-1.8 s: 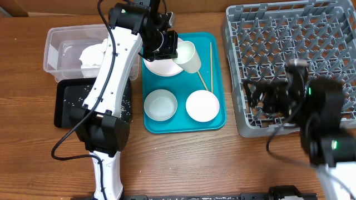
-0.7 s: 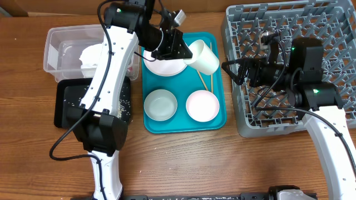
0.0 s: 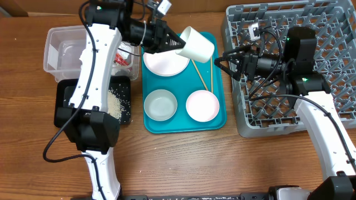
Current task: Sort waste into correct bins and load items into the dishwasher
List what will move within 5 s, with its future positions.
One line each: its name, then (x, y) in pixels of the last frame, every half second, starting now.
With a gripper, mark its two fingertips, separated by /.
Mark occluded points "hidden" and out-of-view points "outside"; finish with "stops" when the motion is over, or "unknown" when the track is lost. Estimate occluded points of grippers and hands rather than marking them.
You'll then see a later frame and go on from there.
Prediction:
white cup: (196, 44) (183, 36) (180, 33) (180, 33) (180, 33) (181, 33) (181, 33) (182, 34) (182, 35) (185, 39) (188, 43)
robot's left gripper: (184, 43)/(184, 43) (174, 35)/(174, 35) (172, 34)/(172, 34) (172, 34)/(172, 34) (172, 34)/(172, 34) (172, 34)/(172, 34) (174, 34)/(174, 34) (175, 35)/(175, 35) (175, 38)/(175, 38) (183, 46)/(183, 46) (187, 50)/(187, 50)
robot's right gripper: (215, 62)/(222, 54) (219, 58)/(226, 53) (221, 50)/(230, 52) (221, 49)/(231, 52) (221, 49)/(231, 52) (221, 49)/(231, 52) (221, 49)/(230, 52) (220, 49)/(230, 52) (216, 50)/(227, 53) (205, 45)/(217, 44) (193, 47)/(202, 44)

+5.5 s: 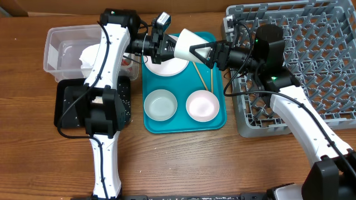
white cup: (191, 47) (215, 53) (249, 64) (268, 89) (265, 106) (261, 111) stops
robot's left gripper: (188, 50)/(188, 50) (184, 53)/(185, 46) (149, 41)/(158, 39) (146, 43)/(163, 45) (143, 43)/(162, 46) (142, 43)/(162, 46) (142, 43)/(162, 47) (142, 43)/(162, 46) (133, 33)/(159, 35) (134, 34)/(160, 36) (135, 45)/(161, 46)
robot's right gripper: (190, 50)/(198, 47) (207, 44)/(214, 44) (249, 57)/(261, 66) (265, 87)/(282, 96) (262, 100)/(279, 108) (257, 101)/(278, 111) (257, 98)/(281, 108) (255, 74)/(278, 84) (227, 64)/(250, 69) (214, 67)/(237, 70) (214, 67)/(237, 70)

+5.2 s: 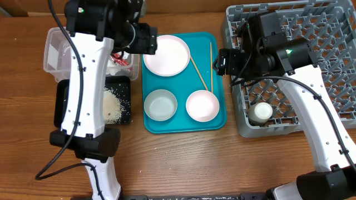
pink bowl: (202, 106) (202, 106) (202, 106) (202, 106) (202, 106) (202, 106) (205, 104) (208, 103) (202, 92) (188, 75) (196, 89)
robot's left gripper: (131, 46)/(157, 47) (122, 55)/(148, 53) (127, 60)/(151, 57) (134, 67)/(156, 63) (151, 72)/(172, 71) (185, 83)/(203, 86) (188, 94)/(199, 96) (192, 95)/(197, 96) (192, 102)/(192, 102) (171, 74)/(171, 74) (177, 87)/(181, 88)
robot's right gripper: (214, 67)/(237, 70) (214, 66)/(237, 70) (214, 66)/(237, 69) (213, 64)/(237, 68) (214, 64)/(238, 67) (250, 55)/(273, 64) (252, 58)/(276, 66) (251, 58)/(276, 66) (250, 58)/(274, 66) (240, 56)/(264, 64) (234, 57)/(257, 64)

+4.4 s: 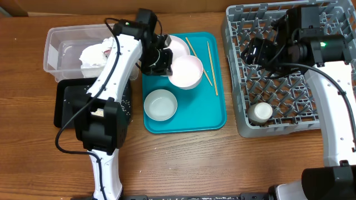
pink bowl: (186, 72) (196, 88) (192, 93) (192, 93) (191, 93) (192, 96) (221, 59) hidden hidden (264, 16) (257, 21)
robot's left gripper: (172, 74)/(172, 74) (180, 85)/(181, 85) (166, 83)/(178, 84) (127, 45)/(149, 41) (122, 45)/(151, 40) stops
robot's right gripper: (242, 56)/(265, 64) (234, 57)/(257, 64) (226, 61)/(248, 68) (199, 90)/(214, 91) (205, 95)/(208, 95) (209, 99)/(210, 99) (245, 62)/(245, 62) (298, 6)/(298, 6) (283, 20)/(283, 20) (273, 20)/(273, 20) (263, 26)/(265, 25)

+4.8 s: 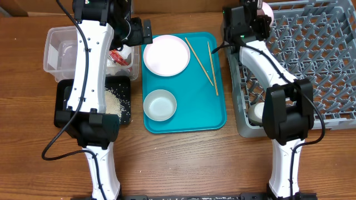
pink bowl: (261, 16) (252, 28) (243, 39) (243, 39) (243, 39) hidden (243, 39) stops
pale grey bowl: (160, 105) (160, 105) (160, 105) (160, 105) (180, 83) (229, 44) (284, 41) (279, 46) (268, 55) (261, 67) (254, 78)
robot's right gripper: (270, 21)/(270, 21) (246, 32)/(254, 29) (230, 44)/(247, 39) (176, 91)/(188, 91) (183, 107)/(183, 107) (264, 36)/(264, 36) (295, 55)/(295, 55) (283, 53)/(283, 53) (279, 62)/(279, 62) (272, 67)/(275, 67) (227, 66)/(249, 65)

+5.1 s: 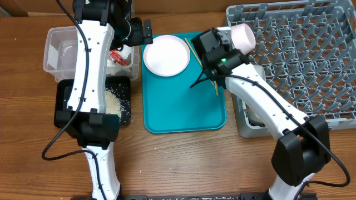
pink plate: (166, 56) (166, 56) (165, 59) (167, 63) (187, 41) (269, 9) (272, 20) (274, 27) stops
robot's right gripper: (215, 60)/(236, 59) (183, 60)/(195, 66) (181, 65)/(189, 69) (190, 77)/(190, 77) (215, 43)/(215, 43) (322, 3)/(322, 3) (311, 15)/(311, 15) (289, 22)/(311, 20) (241, 18)/(272, 15) (201, 48)/(221, 46) (197, 72)/(212, 67)

